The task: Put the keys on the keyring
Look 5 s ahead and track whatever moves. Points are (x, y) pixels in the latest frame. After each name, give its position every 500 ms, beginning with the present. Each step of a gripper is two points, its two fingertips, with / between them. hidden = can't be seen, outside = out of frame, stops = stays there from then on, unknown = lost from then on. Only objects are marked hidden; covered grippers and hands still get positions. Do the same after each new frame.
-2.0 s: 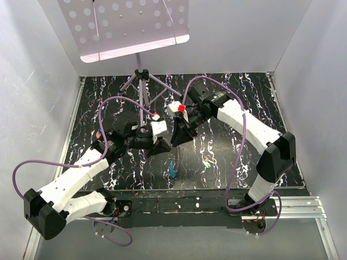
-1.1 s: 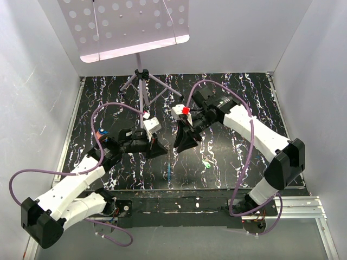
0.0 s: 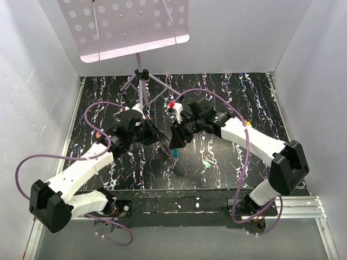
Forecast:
large metal keyring with blue grip: (169, 148) (168, 149) (165, 150) (163, 153) (161, 156) stops
robot's left gripper: (165, 136)/(165, 135) (164, 135)/(165, 134) (161, 134)/(162, 134) (151, 137)/(161, 135) (155, 140)/(160, 150) (164, 143)/(167, 151) (164, 138)/(168, 146) (165, 138)/(168, 143) (164, 138)/(166, 140) (163, 138)/(164, 139) (162, 140)/(163, 141)
robot's right gripper: (170, 147)/(173, 142) (170, 148)/(173, 144) (172, 147)/(172, 147) (169, 151)/(169, 151) (168, 153)/(168, 153) stops

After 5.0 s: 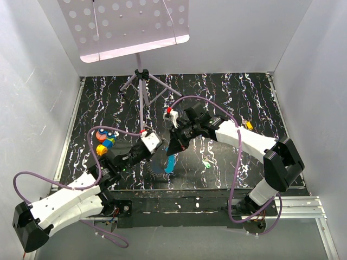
large metal keyring with blue grip: (162, 158) (169, 161) (168, 155) (166, 153) (162, 152) (165, 151) (169, 151) (168, 153) (166, 154) stops
robot's right gripper: (167, 153)/(167, 153) (170, 150)/(171, 150) (169, 140)/(170, 137) (167, 131)/(166, 127) (169, 135)/(168, 131) (170, 148)/(169, 144) (170, 148)/(168, 144) (169, 143)/(167, 139) stops

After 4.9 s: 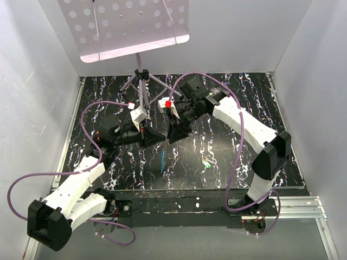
large metal keyring with blue grip: (164, 154) (166, 154) (169, 155) (166, 148) (165, 143) (166, 142) (166, 141) (165, 143) (172, 139) (171, 139) (169, 140)
robot's left gripper: (165, 137)/(166, 138) (165, 138)/(166, 139) (164, 140)/(164, 141) (158, 130)/(158, 131) (157, 125)/(157, 126) (157, 124)/(157, 125) (156, 123)/(157, 124) (155, 125)/(156, 127) (148, 126)/(156, 134) (158, 135)/(169, 137) (163, 138)/(175, 139)
robot's right gripper: (169, 143)/(167, 139) (169, 143)/(167, 139) (166, 137)/(164, 132) (167, 129)/(164, 121) (165, 127)/(162, 121) (161, 126)/(159, 122) (158, 127)/(158, 126) (159, 128)/(159, 128) (168, 128)/(168, 128) (170, 124)/(170, 124) (168, 126)/(168, 126)

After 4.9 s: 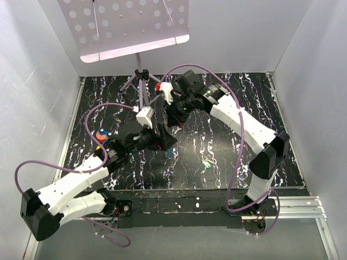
large metal keyring with blue grip: (169, 140) (168, 138) (164, 140) (163, 142) (166, 146) (172, 156) (173, 157) (170, 160) (170, 158) (171, 157) (169, 160)
robot's left gripper: (162, 138)/(176, 139) (163, 138)/(171, 139) (165, 138)/(166, 138) (159, 140)/(160, 141) (156, 143)/(166, 149) (154, 142)/(162, 153) (166, 145)/(169, 151) (168, 145)/(170, 149) (164, 144)/(167, 149) stops
robot's right gripper: (168, 126)/(168, 126) (167, 125)/(167, 125) (166, 124)/(166, 124) (166, 127)/(166, 127) (169, 135)/(169, 135) (170, 143)/(170, 143) (171, 145)/(171, 145) (170, 144)/(170, 144) (169, 144)/(169, 144) stops

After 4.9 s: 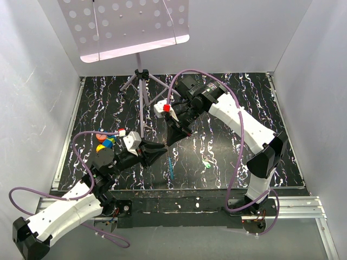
large metal keyring with blue grip: (169, 160) (169, 160) (168, 161) (169, 160) (165, 152) (166, 150) (166, 149) (168, 151) (171, 154) (176, 156) (174, 153)
robot's left gripper: (165, 145)/(167, 148) (167, 144)/(168, 146) (166, 146)/(167, 147) (165, 145)/(166, 146) (162, 136)/(162, 136) (161, 131)/(162, 132) (161, 130)/(162, 131) (161, 131)/(162, 132) (160, 131)/(161, 133) (144, 132)/(155, 147) (164, 136)/(168, 146)
robot's right gripper: (167, 145)/(167, 145) (167, 146)/(167, 146) (168, 148)/(167, 147) (173, 136)/(172, 132) (179, 139)/(174, 132) (169, 136)/(166, 132) (165, 136)/(163, 133) (163, 133)/(163, 132) (163, 132)/(163, 132) (173, 140)/(173, 140) (173, 140)/(173, 140)

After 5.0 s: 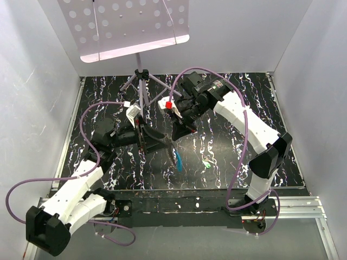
large metal keyring with blue grip: (173, 153) (171, 152) (170, 154) (171, 154) (170, 154) (168, 155) (161, 155) (166, 142) (168, 141) (166, 143) (162, 143)
robot's left gripper: (165, 136)/(168, 145) (165, 137)/(167, 143) (164, 139)/(166, 142) (166, 139)/(168, 142) (167, 139)/(169, 142) (168, 141)/(169, 142) (160, 141)/(161, 142) (161, 126)/(161, 127) stops
robot's right gripper: (173, 140)/(173, 140) (170, 140)/(170, 140) (169, 140)/(169, 140) (169, 140)/(169, 140) (169, 140)/(169, 140) (169, 141)/(169, 141) (175, 125)/(172, 117) (181, 132)/(177, 126) (168, 129)/(167, 127) (165, 129)/(164, 127) (163, 129)/(162, 127)

